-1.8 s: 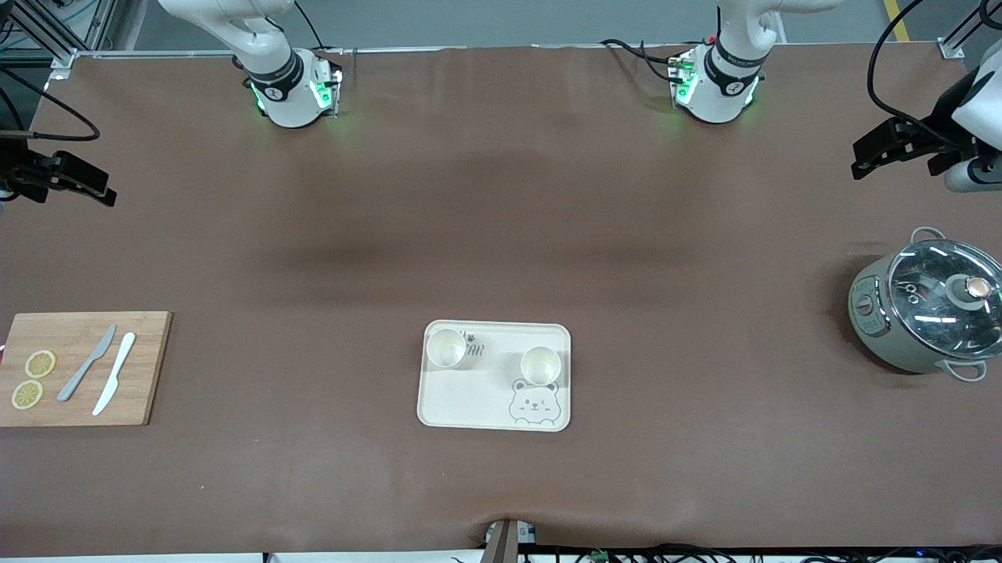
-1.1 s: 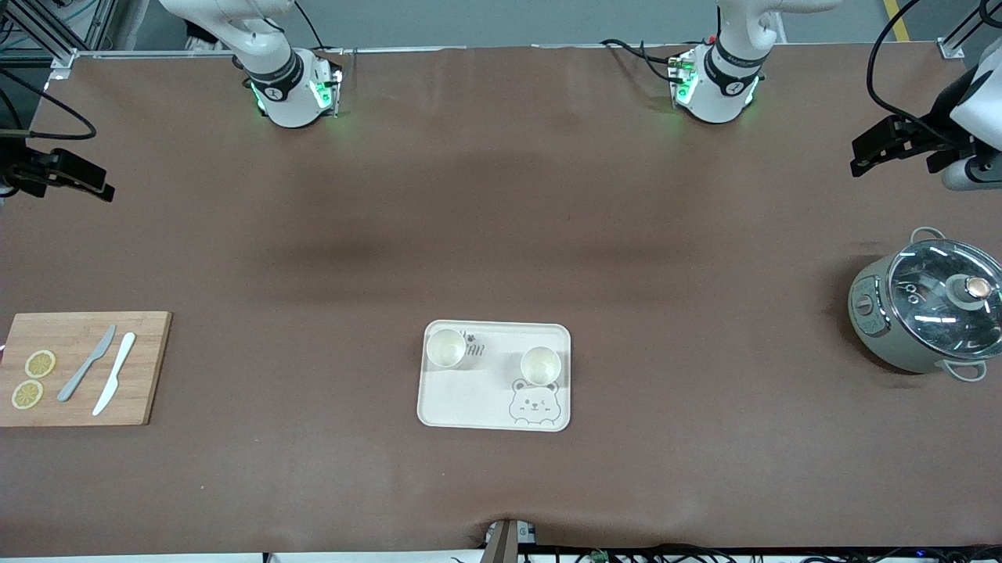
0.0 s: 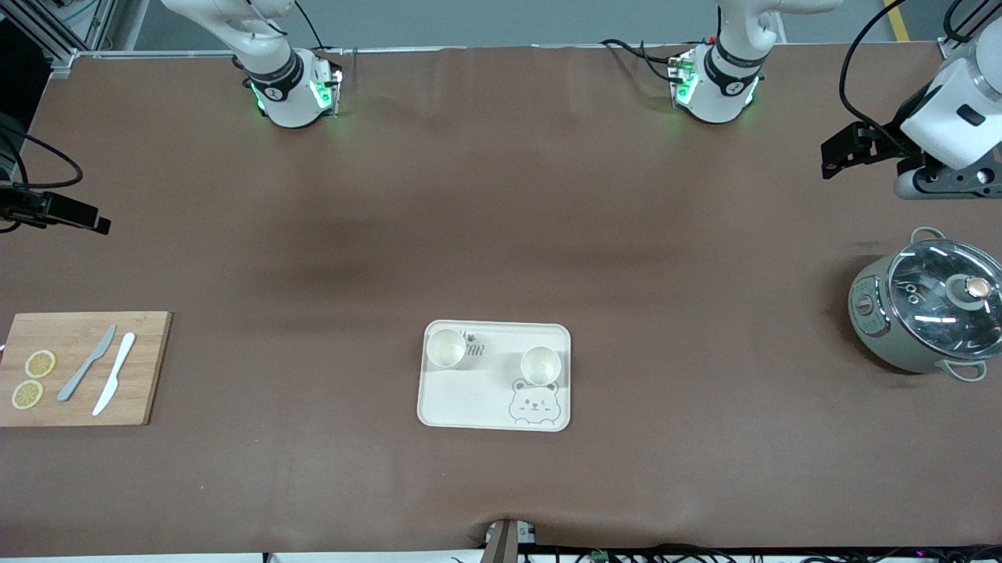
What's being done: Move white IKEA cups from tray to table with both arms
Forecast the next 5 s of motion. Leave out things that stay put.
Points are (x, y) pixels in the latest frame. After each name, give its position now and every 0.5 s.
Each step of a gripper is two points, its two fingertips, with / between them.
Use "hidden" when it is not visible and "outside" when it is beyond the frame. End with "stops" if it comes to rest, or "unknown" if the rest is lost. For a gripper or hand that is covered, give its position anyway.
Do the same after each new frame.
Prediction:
white cup: (446, 347) (446, 347) (446, 347) (446, 347) (446, 347) (446, 347) (446, 347) (446, 347) (446, 347) (437, 342) (409, 332)
robot's left gripper: (826, 174)/(895, 173) (829, 172)/(899, 171) (830, 175)/(901, 175) (825, 178)/(899, 178) (822, 177)/(896, 178) (833, 183)/(906, 181) (770, 216)/(833, 213) (722, 258)/(780, 256) (622, 293)/(674, 288) (571, 324)/(612, 317) (551, 341)/(579, 335)
robot's right gripper: (50, 223)/(107, 228) (62, 232)/(117, 237) (82, 237)/(136, 242) (138, 256)/(187, 266) (197, 267)/(243, 284) (274, 287)/(312, 311) (349, 304)/(380, 334) (387, 318)/(415, 347) (420, 323)/(441, 345) (434, 337)/(436, 339) (403, 322)/(404, 323)

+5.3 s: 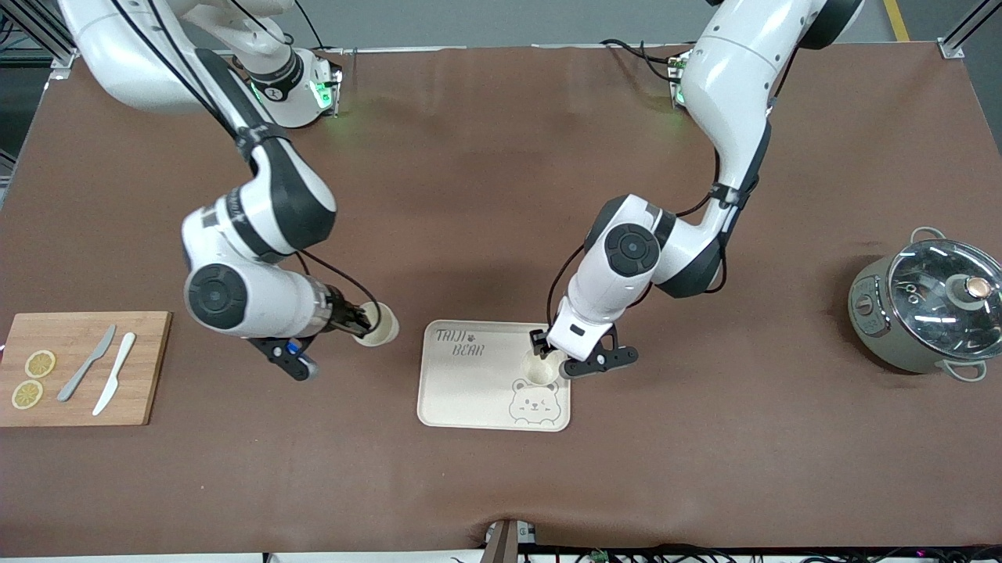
white cup: (376, 324) (300, 311) (225, 296) stops
white cup: (540, 366) (541, 365) (543, 361) (553, 362) (599, 344) (646, 326) (673, 309) (697, 292) (709, 284) (724, 291) (728, 296)
robot's left gripper: (541, 355)/(567, 350) (547, 363)/(571, 358) (556, 362)/(558, 361) (565, 364)/(566, 364) (614, 342)/(616, 341) (664, 322)/(666, 321) (699, 302)/(701, 302) (709, 283)/(710, 282) (720, 280)/(721, 280) (743, 291)/(745, 291) (735, 301)/(748, 297)
robot's right gripper: (362, 312)/(363, 313) (278, 305)/(279, 305) (202, 293)/(203, 293) (209, 290)/(209, 290) (207, 288)/(212, 288) (178, 287)/(215, 287) (149, 313)/(198, 310) (146, 308)/(198, 302) (92, 277)/(154, 268) (45, 218)/(116, 210) (34, 183)/(106, 175)

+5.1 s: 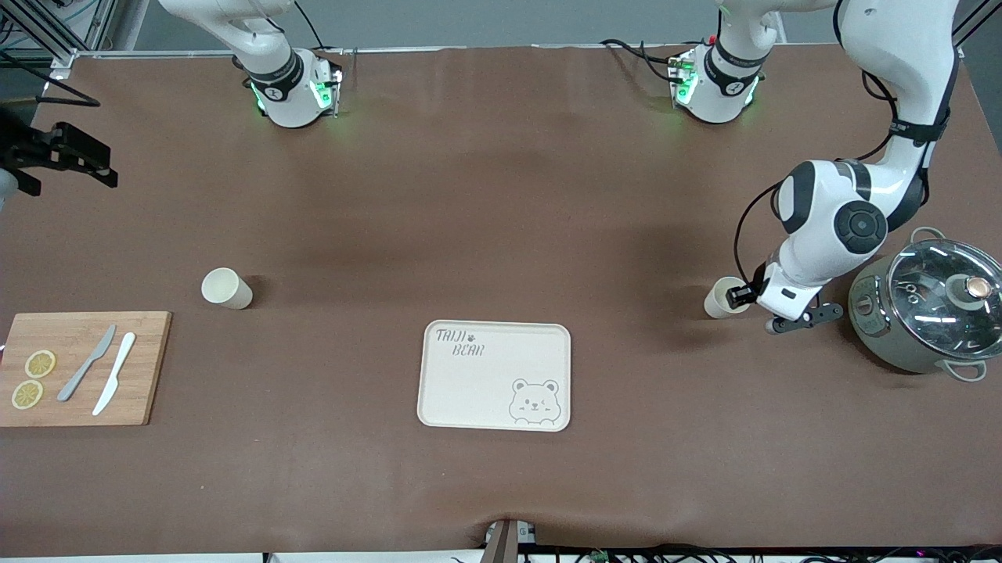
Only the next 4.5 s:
robot's left gripper: (733, 306)/(754, 300) (750, 309)/(796, 298) (779, 299)/(832, 287) (796, 277)/(853, 266) (815, 250)/(876, 238) (823, 241)/(886, 228) (841, 200)/(909, 193) (840, 164)/(910, 159) stops
robot's right gripper: (43, 190)/(114, 181) (30, 195)/(101, 183) (20, 195)/(92, 182) stops

